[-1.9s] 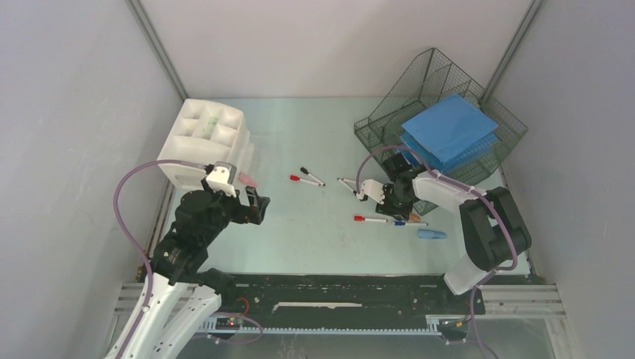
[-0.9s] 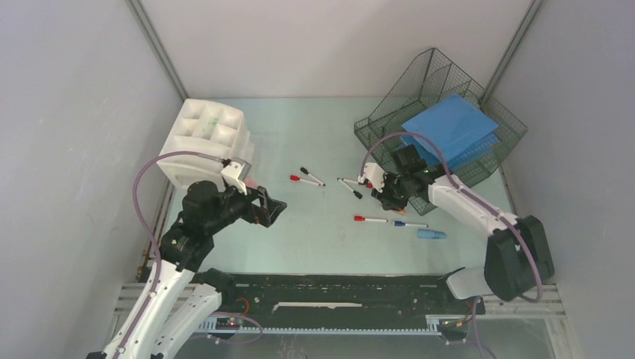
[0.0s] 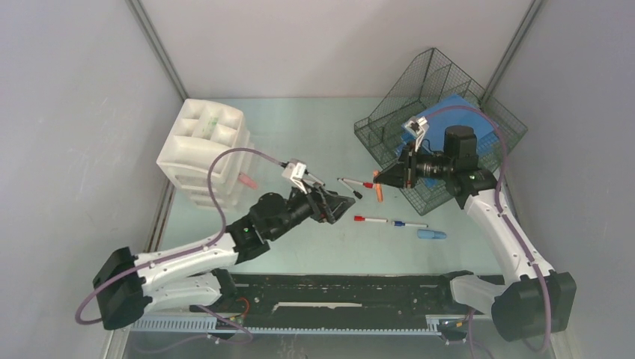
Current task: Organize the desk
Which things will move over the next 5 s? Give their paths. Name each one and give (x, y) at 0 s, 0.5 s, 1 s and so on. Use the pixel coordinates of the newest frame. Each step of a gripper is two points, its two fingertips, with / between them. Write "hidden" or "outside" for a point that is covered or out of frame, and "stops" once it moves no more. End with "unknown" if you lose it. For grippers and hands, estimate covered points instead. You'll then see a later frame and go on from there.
robot's left gripper: (338, 193)/(353, 199) (367, 187)/(380, 188) (383, 185)/(383, 185) (370, 188)/(370, 188) (347, 197)/(347, 197) (299, 189)/(299, 189) (264, 181)/(264, 181) (252, 175)/(252, 175) (240, 173)/(250, 174) (240, 164)/(264, 165) (261, 170)/(288, 174)
robot's right gripper: (376, 177)/(378, 175) (377, 175)/(379, 175) (377, 174)/(379, 174) (372, 180)/(378, 176) (376, 197)/(376, 185) (379, 204)/(378, 189) (378, 204)/(379, 189) (378, 204)/(379, 189) (378, 204)/(379, 189) (378, 203)/(380, 188) (383, 212)/(385, 189)

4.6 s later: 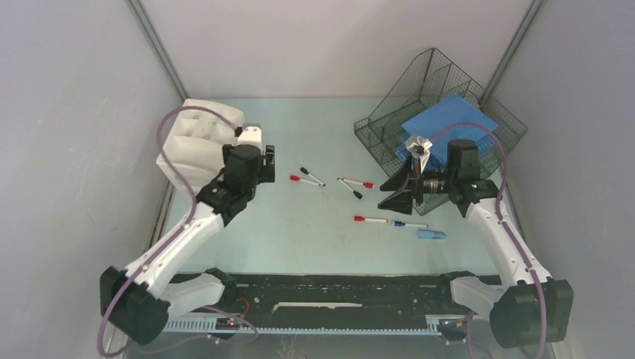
blue highlighter: (432, 234) (432, 234) (432, 234) hidden hidden hidden hidden hidden hidden hidden (376, 210)
robot's left gripper: (241, 163)/(267, 164) (263, 172)/(290, 177) (257, 182)/(284, 192) (256, 190)/(283, 201) (256, 190)/(282, 201) (256, 190)/(282, 201) (256, 190)/(282, 201) (256, 190)/(282, 201) (255, 190)/(282, 200) (285, 193)/(305, 201) (323, 200)/(339, 211)
robot's right gripper: (379, 203)/(380, 187) (384, 214)/(386, 190) (401, 247)/(398, 217) (426, 264)/(418, 239) (433, 249)/(429, 230) (433, 247)/(430, 232) (432, 246)/(431, 238) (421, 246)/(420, 239) (396, 233)/(395, 226) (373, 223)/(372, 216) (374, 211)/(374, 208)

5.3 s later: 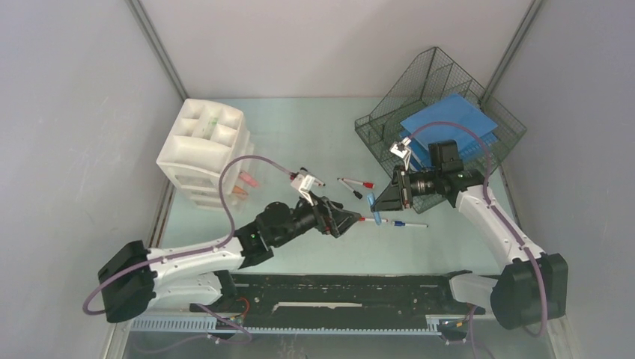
blue highlighter: (374, 208) (372, 201) (360, 200) (348, 198) (331, 195) hidden hidden hidden hidden hidden (256, 166)
robot's left gripper: (343, 205)/(360, 214) (372, 205)/(382, 209) (380, 206)/(380, 206) (363, 209)/(364, 209) (332, 205)/(333, 205) (285, 192)/(285, 192) (262, 185)/(263, 185) (252, 177)/(252, 177) (243, 173)/(252, 173) (241, 168)/(260, 168) (262, 186)/(288, 188)
robot's right gripper: (371, 207)/(372, 205) (370, 200)/(372, 199) (371, 198)/(373, 196) (368, 206)/(371, 199) (374, 218)/(377, 206) (379, 220)/(383, 207) (380, 220)/(384, 206) (380, 220)/(384, 206) (380, 219)/(385, 206) (381, 219)/(386, 205) (387, 224)/(390, 209)

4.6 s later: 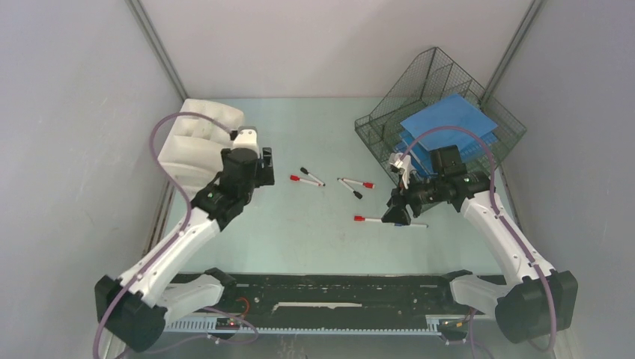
clear middle drawer: (233, 171) (233, 171) (233, 171) (233, 171) (233, 171) (233, 171) (227, 169) (219, 166) stops
robot's left gripper: (243, 167)/(268, 167) (271, 190)/(295, 194) (284, 207)/(302, 210) (282, 210)/(304, 213) (267, 194)/(285, 194) (277, 183)/(277, 183) (249, 176)/(267, 181) (241, 172)/(264, 176) (253, 167)/(278, 172) (257, 171)/(281, 178) (254, 149)/(283, 155)
robot's right gripper: (382, 219)/(387, 205) (388, 228)/(390, 212) (392, 229)/(394, 214) (385, 231)/(387, 214) stops

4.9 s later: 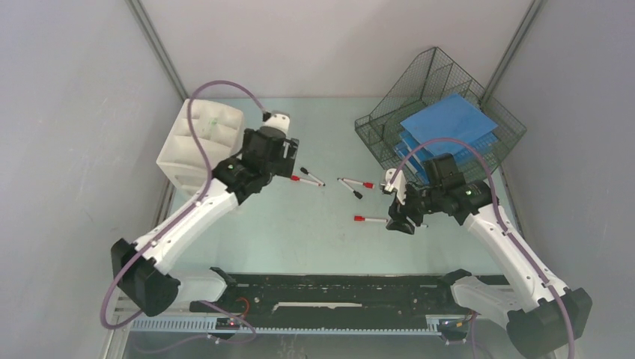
white drawer organizer: (205, 154) (205, 154) (205, 154) (205, 154) (207, 155) (205, 163) (212, 165) stops
clear middle drawer: (214, 165) (214, 165) (214, 165) (214, 165) (215, 166) (217, 174) (224, 173) stops
clear bottom drawer: (222, 176) (222, 176) (222, 176) (222, 176) (222, 176) (226, 183) (234, 182) stops
robot's left gripper: (257, 154)/(285, 161) (226, 139)/(253, 141) (227, 138)/(244, 141) (230, 140)/(239, 142) (239, 143)/(239, 143) (234, 151)/(234, 151) (235, 147)/(235, 147) (238, 147)/(238, 147) (239, 146)/(239, 146) (236, 145)/(236, 145) (231, 143)/(231, 143)
robot's right gripper: (387, 227)/(390, 210) (375, 226)/(377, 210) (360, 203)/(361, 189) (344, 195)/(346, 184) (324, 176)/(326, 169) (292, 172)/(296, 170) (273, 177)/(278, 179) (262, 175)/(269, 179) (261, 172)/(268, 179) (264, 171)/(268, 178) (274, 171)/(277, 178)

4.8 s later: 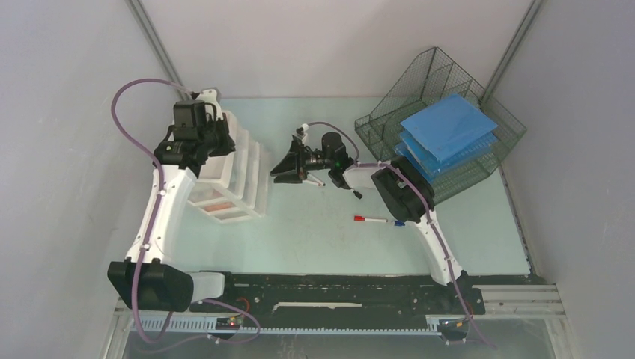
orange highlighter: (218, 206) (216, 207) (214, 208) (213, 209) (213, 209) (213, 209) (213, 209) (213, 205) (209, 201) (201, 199) (198, 200)
white drawer organizer: (214, 166) (213, 166) (211, 167) (210, 168) (210, 168) (210, 168) (209, 168) (210, 165) (210, 162) (205, 162) (200, 163)
clear middle drawer: (226, 174) (224, 175) (222, 176) (222, 177) (222, 177) (222, 177) (222, 177) (222, 174) (220, 171) (213, 171) (210, 172)
robot's left gripper: (232, 143)/(232, 143) (233, 144)/(233, 144) (234, 146)/(234, 146) (235, 148)/(235, 148) (236, 149)/(236, 149) (236, 148)/(236, 148) (233, 146)/(233, 146) (234, 142)/(234, 142) (236, 140)/(236, 140) (232, 139)/(235, 139) (214, 138)/(235, 134)
robot's right gripper: (272, 171)/(275, 178) (272, 176)/(278, 182) (260, 167)/(268, 173) (257, 176)/(266, 183) (254, 175)/(261, 183) (253, 176)/(258, 185) (254, 177)/(257, 187) (266, 174)/(267, 183) (277, 176)/(278, 185) (278, 182)/(283, 187) (283, 191)/(287, 185)

